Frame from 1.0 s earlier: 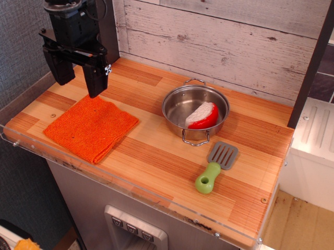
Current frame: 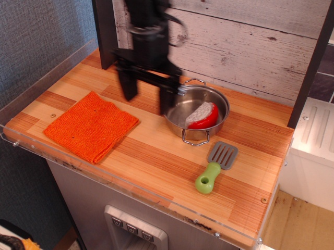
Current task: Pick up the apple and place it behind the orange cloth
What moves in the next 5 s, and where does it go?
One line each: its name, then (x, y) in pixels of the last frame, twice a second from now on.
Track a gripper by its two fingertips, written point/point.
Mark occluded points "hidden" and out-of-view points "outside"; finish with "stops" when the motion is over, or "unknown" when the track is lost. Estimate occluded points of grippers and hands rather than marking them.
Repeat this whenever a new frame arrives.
red and white toy apple slice: (202, 116) (203, 117) (205, 117) (204, 117) (200, 116) (198, 115) (195, 115) (180, 102) (133, 48) (125, 73) (133, 79)
black robot gripper: (130, 98)/(165, 113) (162, 103)/(195, 119) (176, 107)/(207, 124) (181, 107)/(212, 124) (184, 103)/(216, 119) (181, 105)/(212, 121) (174, 113)/(206, 129) (168, 104)/(191, 114) (122, 51)/(145, 58) (112, 74)/(134, 82) (117, 74)/(142, 84)

